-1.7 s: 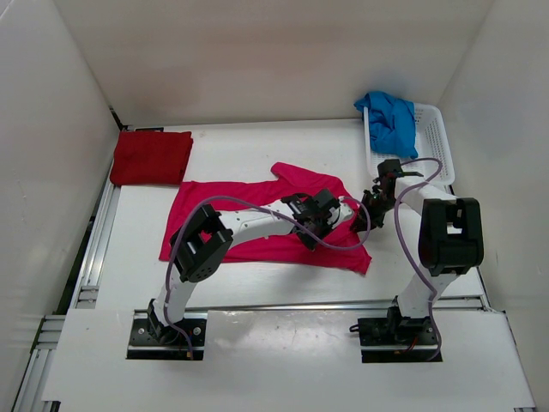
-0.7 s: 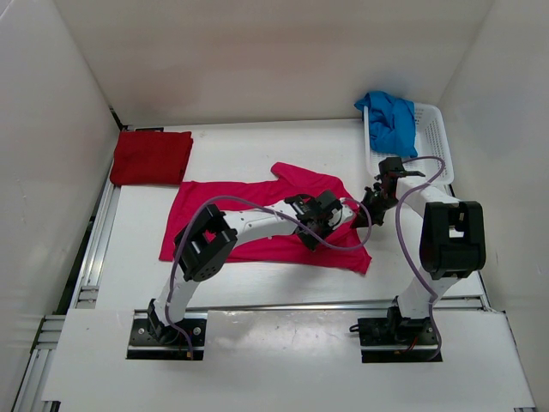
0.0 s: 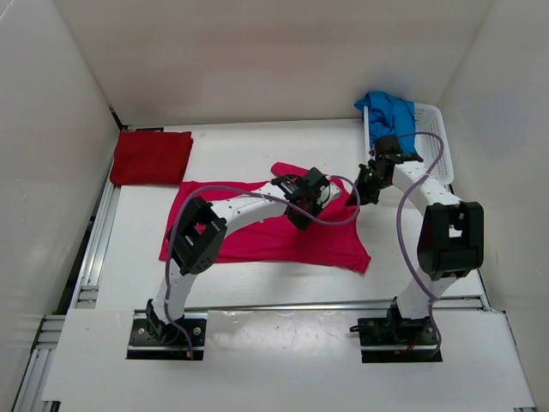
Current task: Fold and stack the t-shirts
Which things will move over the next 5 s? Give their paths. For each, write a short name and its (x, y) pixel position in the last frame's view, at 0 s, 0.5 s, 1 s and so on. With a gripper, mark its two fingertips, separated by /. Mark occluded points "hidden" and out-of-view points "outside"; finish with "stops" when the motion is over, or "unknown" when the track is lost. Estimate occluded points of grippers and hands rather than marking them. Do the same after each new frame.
pink t-shirt: (269, 221) (269, 221) (269, 221) (269, 221) (268, 223) (262, 237) (259, 243) (259, 243) (259, 244) (256, 250) (255, 259)
robot's left gripper: (303, 228)/(303, 228) (294, 216)/(297, 218) (219, 186)/(244, 195) (145, 255)/(173, 254) (167, 253)/(167, 253) (150, 279)/(160, 278) (129, 220)/(157, 215) (145, 214)/(169, 207) (160, 210)/(171, 207) (164, 218)/(164, 218) (161, 243)/(161, 243)
robot's right gripper: (346, 204)/(346, 204) (341, 202)/(348, 205) (345, 220)/(365, 228) (344, 261)/(367, 273) (357, 268)/(357, 268) (360, 268)/(369, 279) (329, 202)/(352, 210) (273, 185)/(295, 186) (282, 188)/(282, 188) (301, 209)/(301, 209) (316, 278)/(325, 275)

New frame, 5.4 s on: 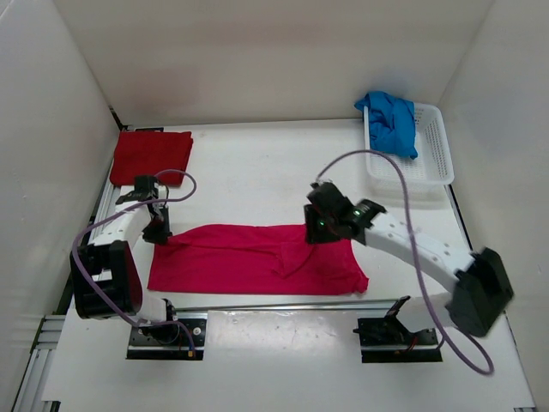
pink t-shirt: (256, 261) (257, 261) (258, 260) (257, 261) (256, 256) (255, 248) (255, 251) (255, 256) stops
robot's left gripper: (164, 243)/(164, 243) (165, 245)/(165, 245) (165, 245)/(165, 245) (161, 239)/(161, 239) (157, 231)/(157, 231) (161, 197)/(162, 197) (165, 212)/(166, 212) (162, 234)/(163, 234) (144, 235)/(155, 234) (178, 219)/(189, 220) (180, 238)/(191, 240)
robot's right gripper: (306, 239)/(318, 238) (276, 244)/(289, 241) (285, 246)/(285, 246) (317, 250)/(317, 250) (339, 273)/(339, 273) (337, 228)/(337, 228) (337, 226)/(337, 226) (341, 261)/(341, 261) (337, 264)/(337, 264) stops

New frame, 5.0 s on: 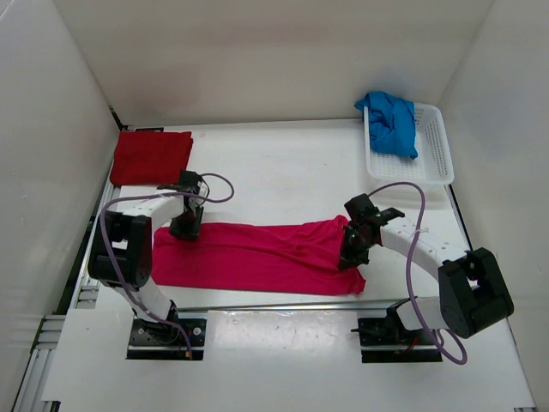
robot's left gripper: (180, 239)/(190, 241) (167, 238)/(182, 241) (154, 252)/(167, 254) (161, 265)/(175, 266) (159, 227)/(170, 227) (152, 253)/(165, 254) (164, 214)/(181, 215) (283, 245)/(293, 258) (297, 248)/(303, 256) (294, 257)/(294, 257) (286, 262)/(286, 262)

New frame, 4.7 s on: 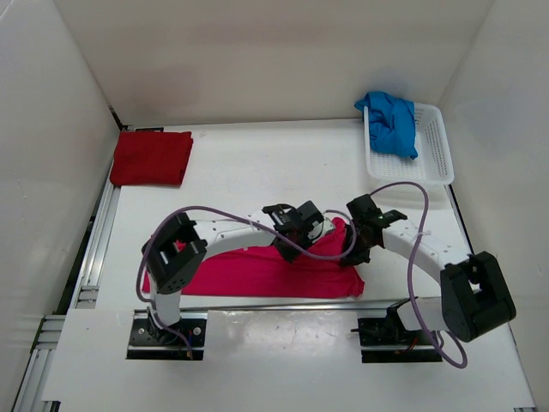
pink t-shirt: (255, 263) (255, 263) (255, 263) (255, 263) (255, 260) (254, 251) (249, 238) (242, 229) (235, 221) (236, 211) (238, 203)
robot's left gripper: (291, 258)/(291, 258) (281, 269)/(281, 269) (272, 279)/(272, 279) (262, 278)/(268, 287) (203, 217)/(219, 222) (138, 243)/(154, 242) (129, 245)/(148, 242) (129, 247)/(150, 242) (127, 245)/(148, 240) (129, 244)/(151, 239) (152, 246)/(174, 242)
robot's right gripper: (340, 264)/(340, 264) (337, 272)/(337, 272) (332, 282)/(334, 283) (334, 275)/(336, 275) (330, 225)/(344, 229) (336, 224)/(338, 225) (308, 162)/(315, 166) (325, 193)/(336, 199) (322, 194)/(325, 196) (300, 146)/(305, 152) (303, 169)/(325, 179)

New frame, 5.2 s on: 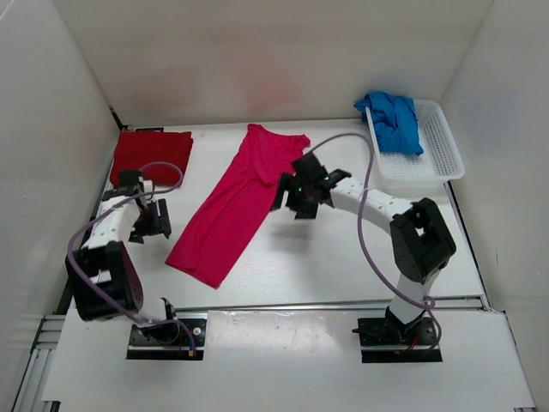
pink t-shirt: (238, 203) (238, 203) (241, 205) (249, 209) (258, 216) (267, 224) stops
robot's left gripper: (144, 241)/(167, 236) (136, 241)/(160, 234) (130, 243)/(156, 235) (136, 246)/(161, 239) (191, 254)/(213, 264) (221, 272)/(236, 290) (230, 285)/(241, 307) (235, 209)/(258, 226) (222, 287)/(236, 300) (232, 292)/(239, 300) (236, 297)/(242, 304)
robot's right gripper: (273, 209)/(295, 216) (244, 248)/(264, 260) (219, 259)/(225, 267) (235, 266)/(235, 266) (291, 288)/(291, 288) (302, 289)/(311, 290) (299, 292)/(308, 293) (297, 292)/(307, 293) (299, 297)/(309, 298) (298, 295)/(308, 296) (292, 297)/(303, 297)

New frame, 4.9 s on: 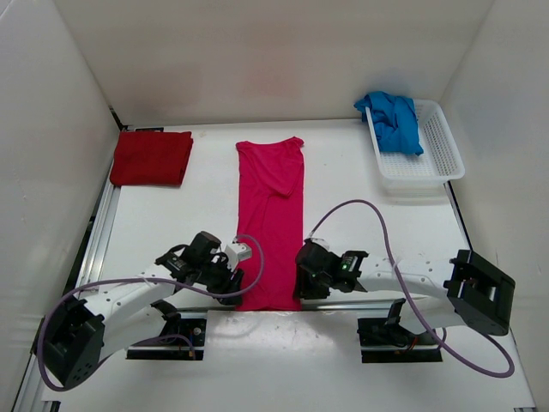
pink t-shirt: (269, 226) (269, 226) (269, 214) (269, 202) (269, 197) stops
robot's left gripper: (234, 295)/(242, 303) (239, 306)/(240, 307) (240, 296)/(240, 296) (243, 231)/(243, 231) (237, 213)/(237, 213) (238, 204)/(239, 204) (227, 183)/(237, 183) (199, 185)/(209, 182) (197, 184)/(207, 182) (196, 188)/(207, 185) (203, 189)/(214, 187)
robot's right gripper: (293, 295)/(303, 296) (289, 299)/(300, 299) (291, 302)/(291, 302) (294, 232)/(294, 232) (296, 211)/(296, 211) (297, 205)/(298, 206) (291, 197)/(293, 197) (257, 215)/(257, 215) (265, 210)/(265, 210) (270, 188)/(270, 188) (287, 191)/(287, 191)

